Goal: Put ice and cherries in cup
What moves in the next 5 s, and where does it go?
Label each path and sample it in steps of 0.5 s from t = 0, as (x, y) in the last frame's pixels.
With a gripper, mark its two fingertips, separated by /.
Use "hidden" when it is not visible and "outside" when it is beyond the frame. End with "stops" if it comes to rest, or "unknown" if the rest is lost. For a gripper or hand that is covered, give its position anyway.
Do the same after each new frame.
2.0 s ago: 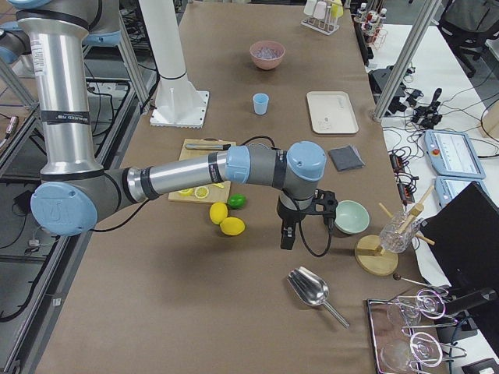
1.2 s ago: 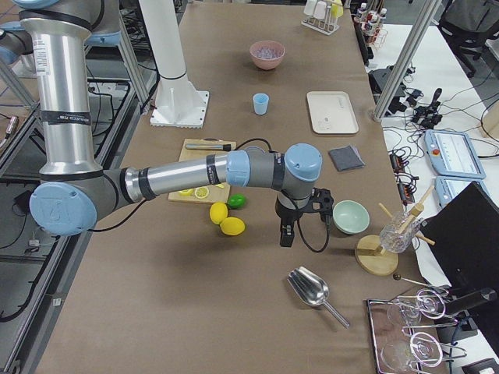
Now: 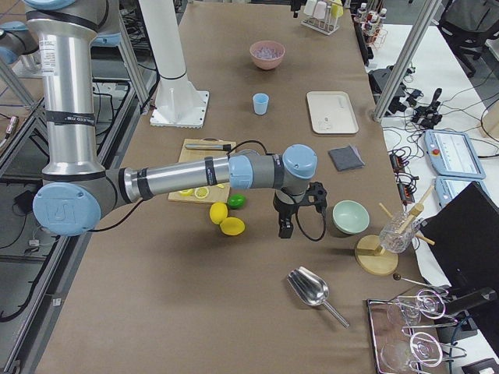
robot's left gripper: (293, 12)/(295, 18) (292, 26)/(296, 33) (288, 34)/(294, 40) (275, 40)/(281, 47) (264, 43)/(270, 51) (261, 47)/(266, 55) (261, 50)/(267, 56) (259, 54)/(265, 61) stops

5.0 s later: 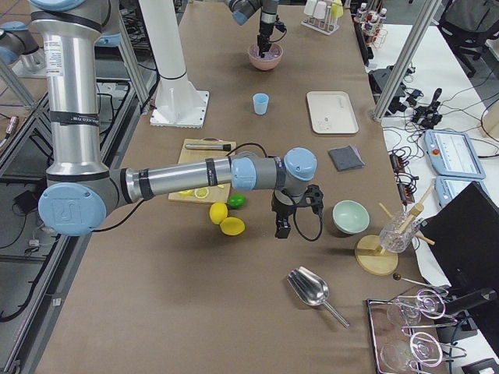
robot's left gripper: (260, 56)/(262, 58) (268, 49)/(270, 51) (284, 50)/(287, 51) (285, 66)/(289, 68) (277, 82)/(278, 83) (266, 86)/(266, 88) (255, 92)/(256, 94) (255, 92)/(255, 95) (258, 86)/(259, 92) (273, 68)/(275, 74) (288, 40)/(288, 48)

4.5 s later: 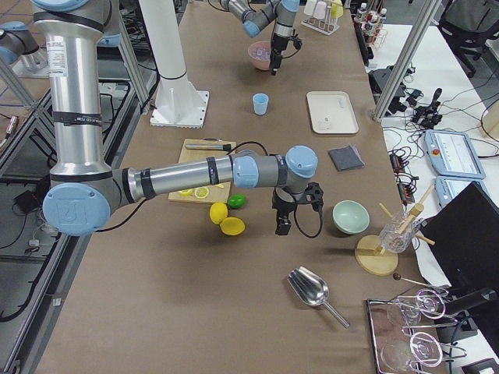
robot's left gripper: (271, 70)/(273, 76) (288, 42)/(288, 49) (287, 28)/(284, 36) (277, 36)/(273, 44) (266, 41)/(260, 48) (262, 41)/(256, 49) (262, 45)/(255, 53) (261, 47)/(255, 55) stops

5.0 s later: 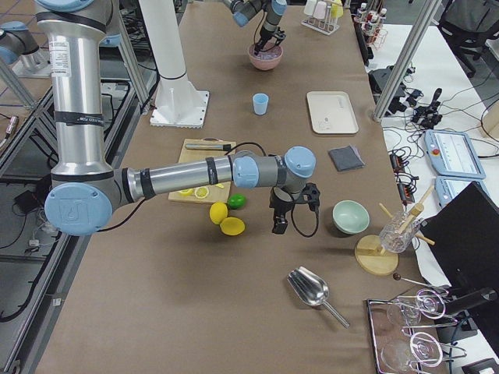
robot's left gripper: (261, 49)/(256, 55) (259, 52)/(258, 52) (261, 48)/(261, 49) (263, 47)/(262, 49) (269, 46)/(262, 53) (269, 48)/(263, 56) (267, 50)/(262, 56) (265, 52)/(262, 56) (263, 53)/(263, 53) (264, 50)/(263, 52) (271, 52)/(266, 58)

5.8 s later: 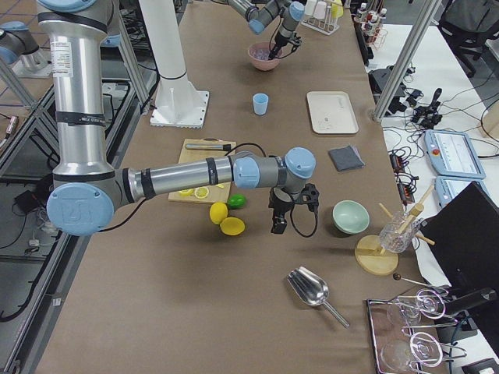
robot's left gripper: (275, 55)/(269, 62) (272, 57)/(270, 61) (271, 57)/(271, 58) (270, 53)/(270, 53) (269, 48)/(265, 55) (260, 44)/(260, 54) (257, 47)/(261, 56) (260, 51)/(265, 59) (258, 51)/(264, 59) (255, 53)/(261, 60) (254, 54)/(259, 62)

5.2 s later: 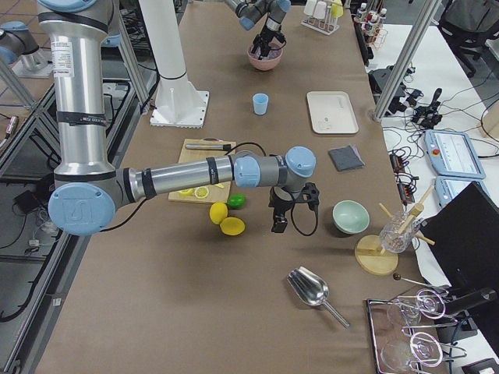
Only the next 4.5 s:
ice cube: hidden hidden hidden hidden hidden hidden hidden (263, 58) (269, 64) (274, 70)
robot's left gripper: (253, 55)/(258, 62) (252, 55)/(258, 62) (252, 56)/(259, 64) (253, 58)/(260, 65) (254, 61)/(260, 66) (255, 63)/(258, 65) (256, 61)/(258, 63) (262, 57)/(264, 59) (269, 55)/(271, 57) (275, 68)/(278, 69)

